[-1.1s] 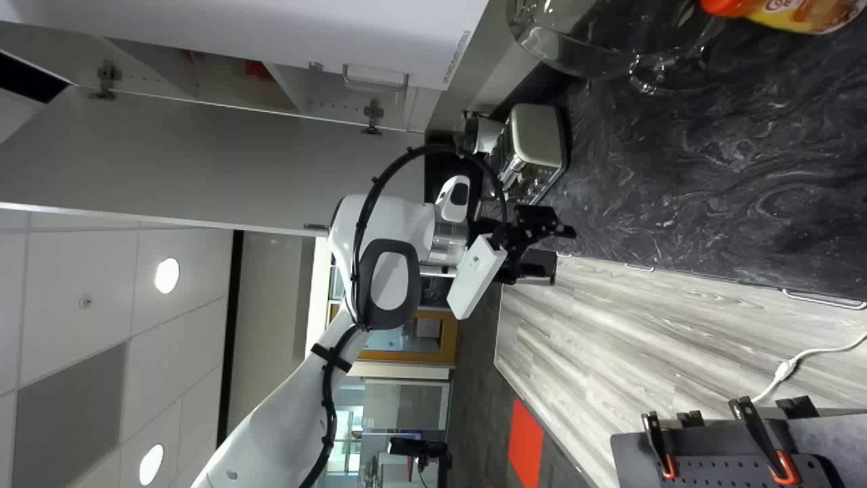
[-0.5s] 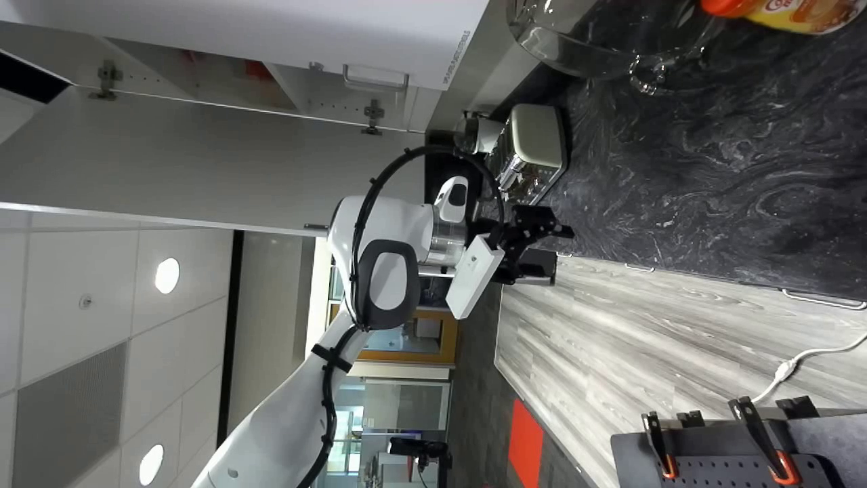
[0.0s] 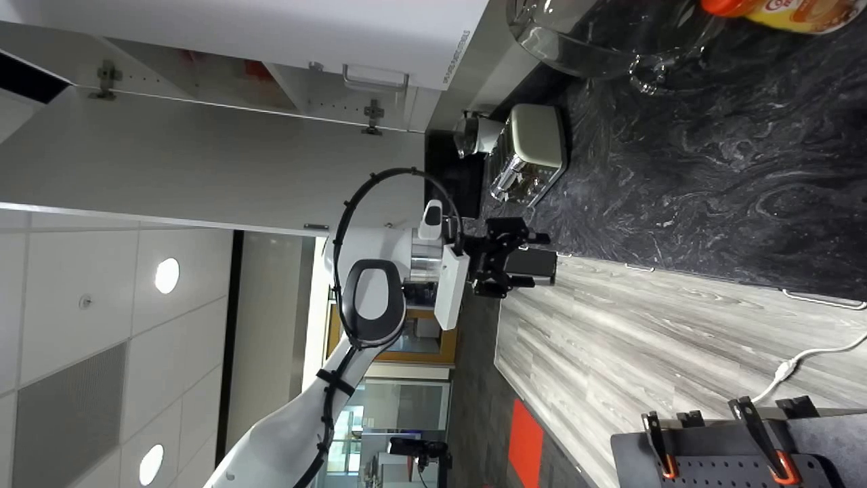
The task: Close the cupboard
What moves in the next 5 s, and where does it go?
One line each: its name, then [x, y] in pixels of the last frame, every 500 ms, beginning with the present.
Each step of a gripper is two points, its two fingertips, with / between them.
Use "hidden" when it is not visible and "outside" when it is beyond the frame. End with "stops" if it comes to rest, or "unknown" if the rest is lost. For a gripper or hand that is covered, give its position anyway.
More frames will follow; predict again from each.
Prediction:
gripper: [547, 241]/[533, 281] [508, 256]/[517, 298] [459, 258]/[487, 295] [421, 257]/[454, 283] [384, 261]/[419, 275] [342, 269]/[380, 276] [331, 266]/[370, 272] [324, 268]/[363, 272] [316, 256]/[343, 256] [335, 240]/[339, 240] [340, 231]/[340, 231]

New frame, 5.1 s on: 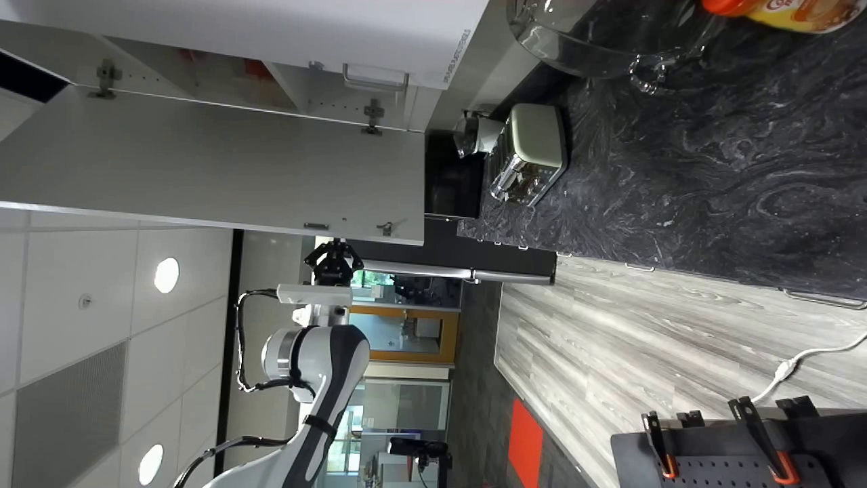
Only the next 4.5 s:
white cupboard door: [213, 165] [211, 159] [211, 153] [209, 134] [207, 111] [206, 87] [205, 77] stops
gripper: [340, 229]/[340, 229] [338, 217]/[339, 217] [338, 212]/[339, 212] [323, 173]/[324, 173] [322, 138]/[323, 138] [324, 96]/[324, 96] [325, 81]/[325, 81] [317, 92]/[317, 92] [316, 160]/[317, 160] [313, 172]/[326, 175]

